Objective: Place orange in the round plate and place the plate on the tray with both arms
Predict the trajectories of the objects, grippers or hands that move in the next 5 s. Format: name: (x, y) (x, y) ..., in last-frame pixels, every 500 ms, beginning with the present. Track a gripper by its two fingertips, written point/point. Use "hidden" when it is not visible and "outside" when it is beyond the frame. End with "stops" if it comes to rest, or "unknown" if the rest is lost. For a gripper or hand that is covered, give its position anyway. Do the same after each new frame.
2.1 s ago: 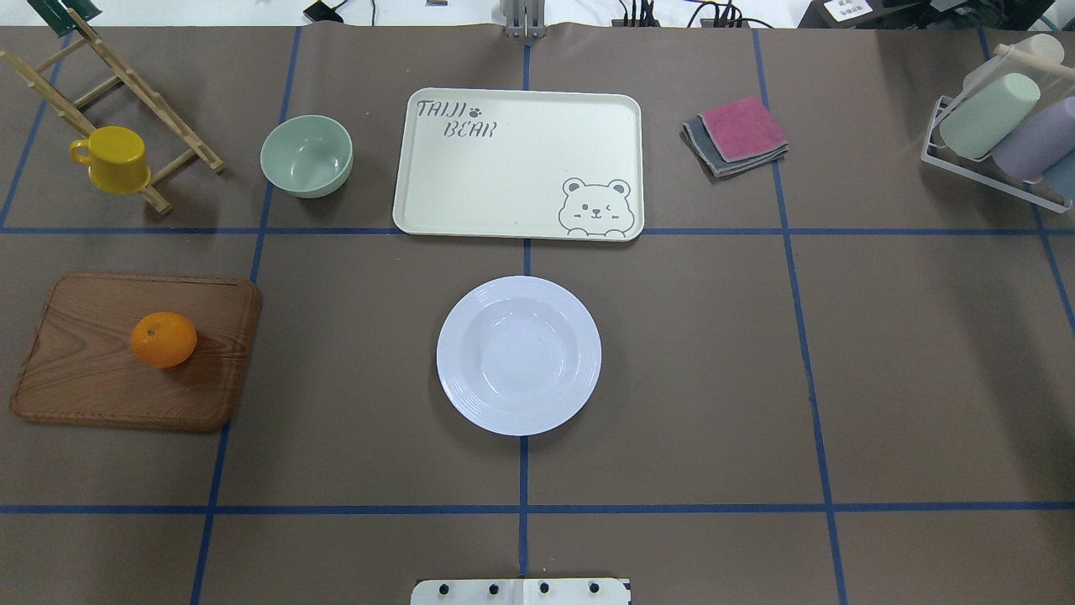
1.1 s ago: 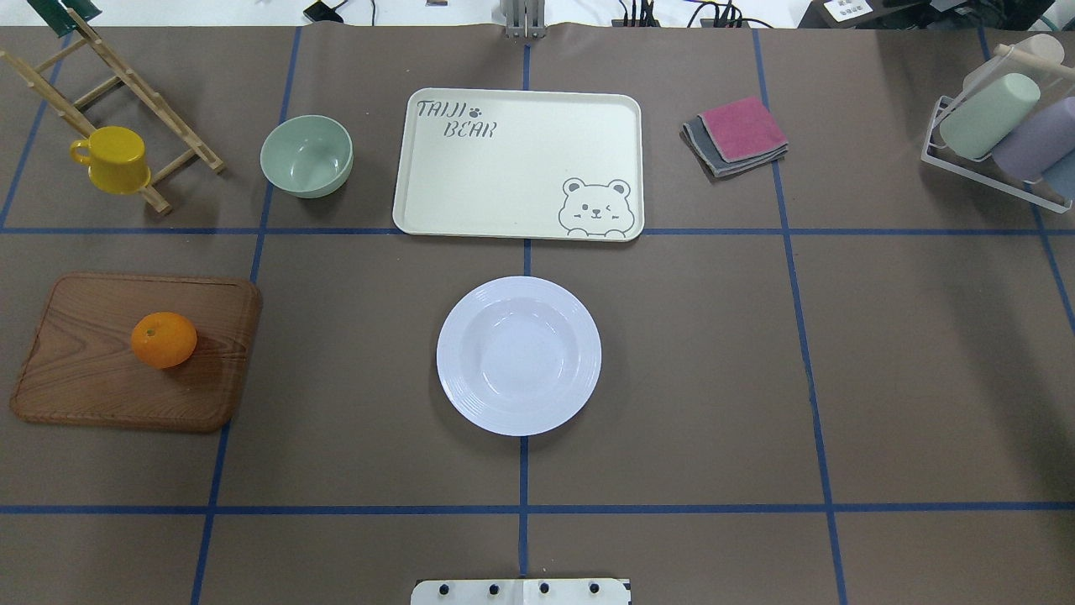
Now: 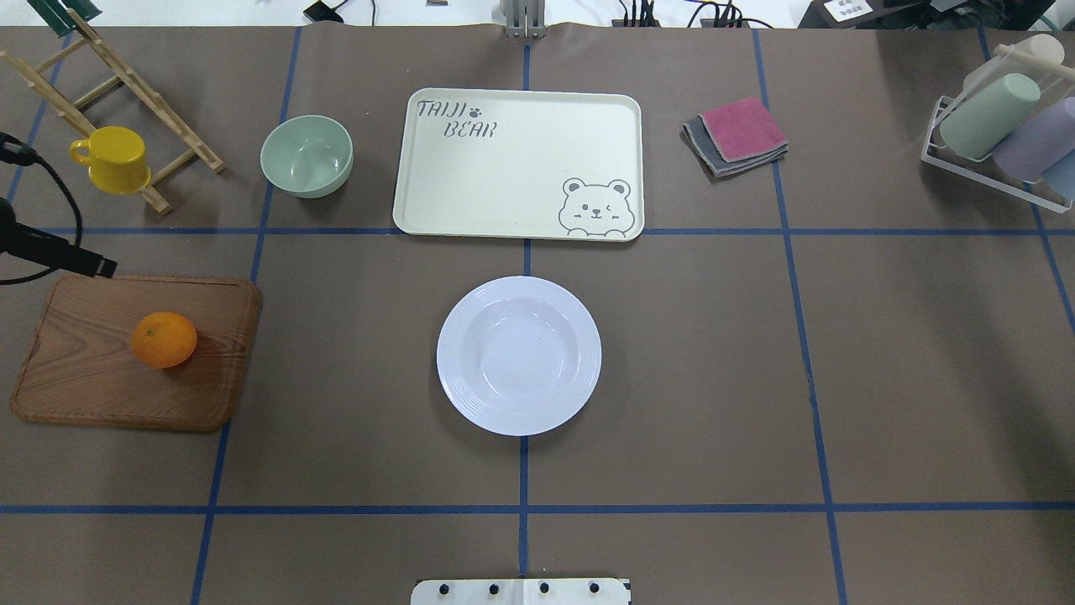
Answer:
orange: (163, 339) (163, 339) (163, 339) (166, 339) (173, 336) (249, 304) (392, 302) (482, 326) (525, 349) stops
robot's left gripper: (53, 247)/(108, 269) (114, 298)/(170, 313) (129, 320)/(186, 333) (133, 331)/(190, 343) (149, 330)/(197, 341) (218, 298)/(266, 306) (370, 298)/(422, 299) (479, 319)/(530, 318) (500, 349)/(550, 351) (474, 328)/(540, 334) (264, 252)/(332, 282)
robot's right gripper: outside outside outside outside outside outside outside outside outside outside (1013, 215)/outside

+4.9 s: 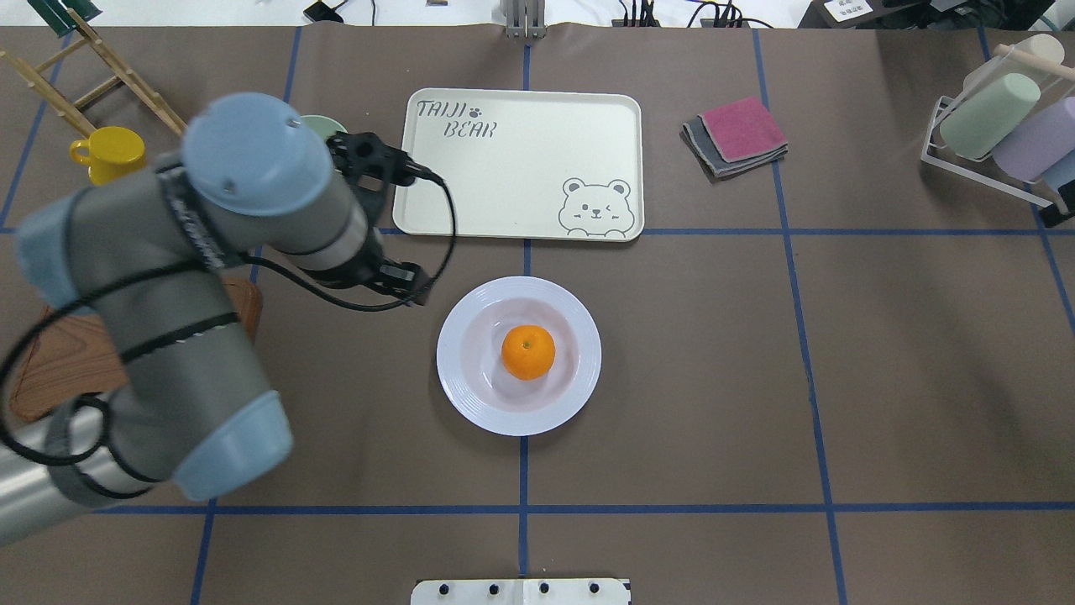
orange: (527, 351) (527, 351) (527, 351) (527, 351) (527, 351) (527, 351) (525, 350) (516, 345) (508, 341) (516, 298) (508, 265)
round white plate: (519, 355) (519, 355) (519, 355) (519, 355) (519, 355) (519, 355) (517, 353) (511, 348) (504, 343) (501, 323) (500, 297)
robot's left gripper: (339, 274)/(407, 297) (62, 194)/(128, 236) outside outside outside stops
robot's right gripper: (1049, 222)/outside (904, 216)/(965, 223) (778, 256)/(836, 277) (692, 312)/(750, 344) (618, 375)/(668, 414) (568, 379)/(607, 422) (563, 360)/(599, 400) (561, 340)/(590, 376) (553, 340)/(580, 374) (554, 345)/(564, 359) (557, 306)/(560, 311)

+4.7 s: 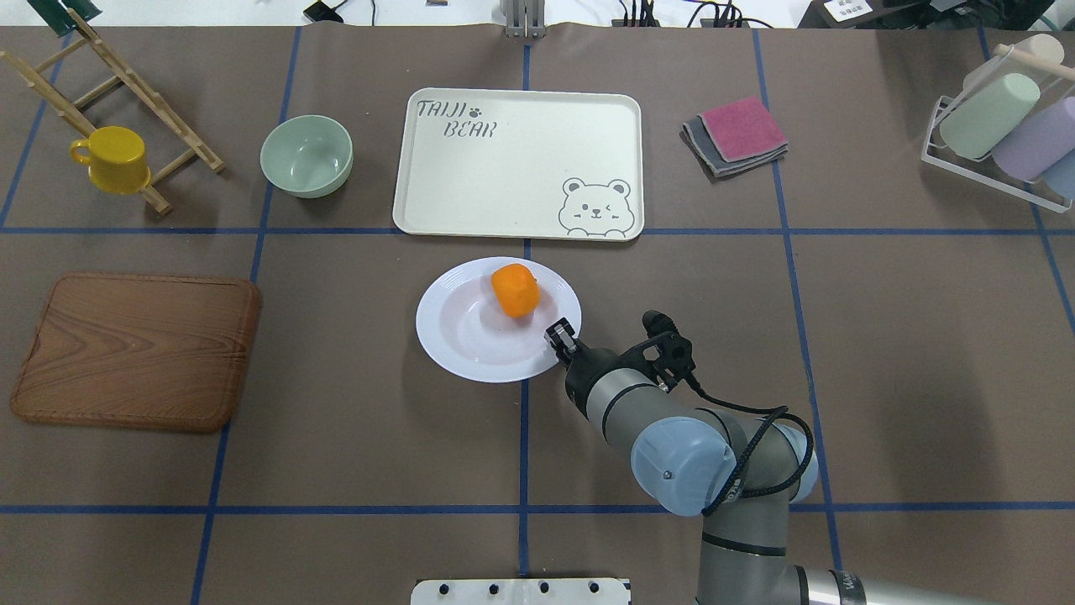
orange: (514, 289) (504, 246) (504, 192) (501, 141) (490, 134) (506, 135) stops
round white plate: (499, 319) (500, 280) (503, 222) (506, 164) (511, 149) (515, 155) stops
robot's right gripper: (553, 333)/(559, 342) (560, 287)/(562, 290) (572, 232)/(573, 236) (556, 175)/(557, 179) (559, 155)/(561, 160) (547, 164)/(570, 192) (588, 195)/(640, 215) (698, 176)/(761, 181) (892, 181)/(956, 165) outside outside

